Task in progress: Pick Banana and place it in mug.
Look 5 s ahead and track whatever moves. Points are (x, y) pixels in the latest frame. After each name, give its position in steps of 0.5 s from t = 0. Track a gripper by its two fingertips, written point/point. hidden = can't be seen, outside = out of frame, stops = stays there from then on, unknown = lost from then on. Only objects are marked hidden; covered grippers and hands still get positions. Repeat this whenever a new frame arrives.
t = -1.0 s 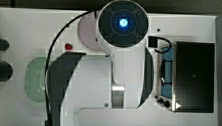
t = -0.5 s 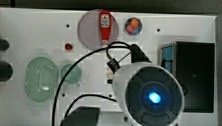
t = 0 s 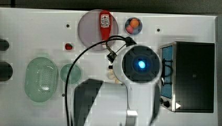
peeled yellow banana: (114, 74) (114, 74) hidden hidden hidden hidden hidden (119, 68) stops
gripper: (130, 77)/(115, 61) (130, 74)/(115, 67) (127, 72)/(112, 69) (121, 81)/(108, 80) (121, 78)/(114, 77) (124, 70)/(116, 69) (117, 63)/(108, 62) (88, 68)/(77, 66) (62, 84)/(53, 82) (70, 84)/(62, 82) (70, 82)/(58, 77)

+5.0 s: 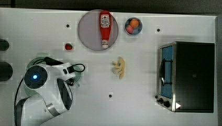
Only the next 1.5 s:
gripper: (70, 82)/(57, 76) (74, 74)/(58, 67) (98, 69)/(81, 54) (148, 79)/(133, 56)

